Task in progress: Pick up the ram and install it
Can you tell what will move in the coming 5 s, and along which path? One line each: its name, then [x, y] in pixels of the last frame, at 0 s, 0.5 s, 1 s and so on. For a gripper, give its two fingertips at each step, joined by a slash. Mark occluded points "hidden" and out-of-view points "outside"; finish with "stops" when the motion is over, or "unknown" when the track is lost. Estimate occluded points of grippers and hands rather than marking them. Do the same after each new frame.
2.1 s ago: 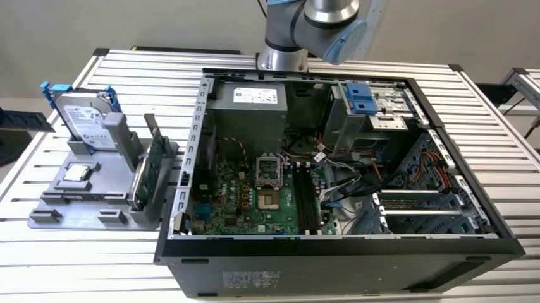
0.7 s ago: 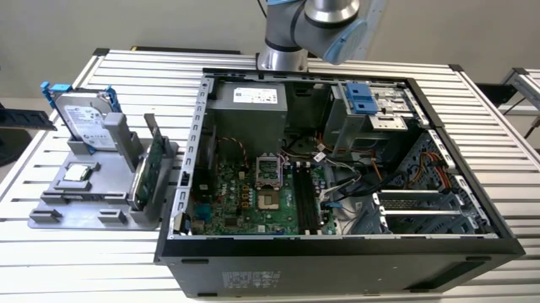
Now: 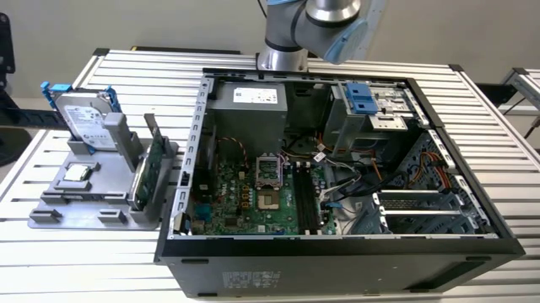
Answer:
RAM stick: [31, 119] [36, 119] [41, 119] [45, 119] [50, 119] [56, 119] [63, 119] [71, 119] [80, 119] [89, 119] [98, 119]
gripper: [11, 121]/[11, 121] [23, 121]/[23, 121] [35, 121]/[35, 121] [44, 122]/[44, 122] [54, 122]/[54, 122] [63, 122]/[63, 122] [71, 122]/[71, 122] [80, 122]/[80, 122] [88, 122]/[88, 122] [96, 122]/[96, 122] [106, 122]/[106, 122]

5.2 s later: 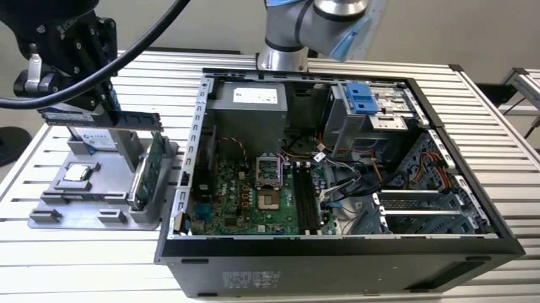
RAM stick: [102, 120] [110, 120] [117, 120] [125, 120] [132, 120] [139, 120] [146, 120] [153, 120] [159, 120] [165, 120] [171, 120]
gripper: [109, 122]/[109, 122] [116, 122]/[116, 122] [124, 123]/[124, 123] [132, 123]/[132, 123] [140, 123]/[140, 123] [147, 123]/[147, 123] [155, 123]/[155, 123] [162, 123]/[162, 123] [168, 123]/[168, 123] [174, 123]/[174, 123] [180, 123]/[180, 123]

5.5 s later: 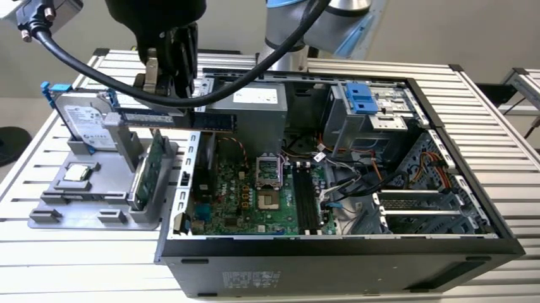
RAM stick: [176, 120] [183, 120] [190, 120] [196, 120] [201, 120] [208, 120] [214, 120] [221, 120] [228, 120] [236, 120] [243, 120]
gripper: [186, 123]/[186, 123] [192, 123]/[192, 123] [197, 123]/[197, 123] [203, 124]/[203, 124] [208, 124]/[208, 124] [214, 124]/[214, 124] [220, 124]/[220, 124] [228, 124]/[228, 124] [235, 124]/[235, 124] [243, 124]/[243, 124] [251, 124]/[251, 124]

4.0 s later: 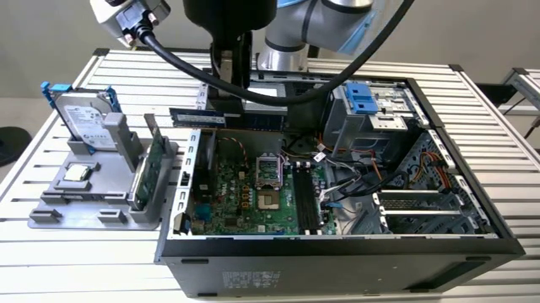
RAM stick: [228, 120] [236, 120] [243, 120] [250, 120] [255, 120] [260, 120] [265, 120] [270, 120] [276, 120] [283, 121] [290, 121]
gripper: [235, 124]/[235, 124] [243, 124]/[243, 124] [251, 124]/[251, 124] [258, 124]/[258, 124] [263, 124]/[263, 124] [267, 124]/[267, 124] [272, 124]/[272, 124] [277, 124]/[277, 124] [283, 124]/[283, 124] [290, 124]/[290, 124] [296, 124]/[296, 124]

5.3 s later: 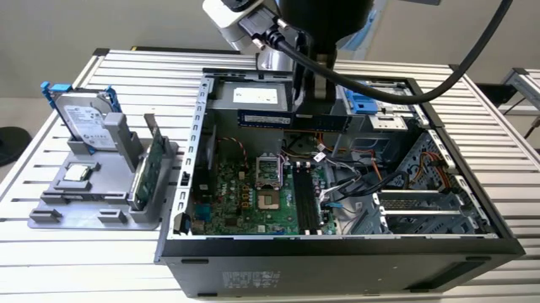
RAM stick: [294, 121] [299, 121] [304, 121] [309, 121] [312, 121] [316, 121] [320, 121] [324, 121] [327, 121] [330, 121] [333, 121]
gripper: [299, 125]/[299, 125] [304, 125]/[304, 125] [309, 125]/[309, 125] [313, 125]/[313, 125] [317, 125]/[317, 125] [321, 125]/[321, 125] [325, 125]/[325, 125] [329, 125]/[329, 125] [332, 125]/[332, 125] [335, 125]/[335, 125] [337, 125]/[337, 125]

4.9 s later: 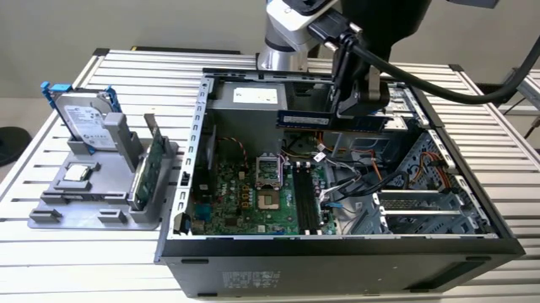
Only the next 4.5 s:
RAM stick: [332, 121] [335, 122] [338, 122] [340, 122] [342, 123] [342, 124] [341, 127] [340, 129] [338, 132] [337, 134]
gripper: [336, 125]/[336, 125] [340, 125]/[340, 125] [343, 125]/[343, 125] [346, 125]/[346, 125] [347, 125]/[347, 125] [346, 127]/[346, 127] [345, 130]/[345, 130] [344, 132]/[344, 132] [344, 135]/[344, 135] [343, 137]/[343, 137]

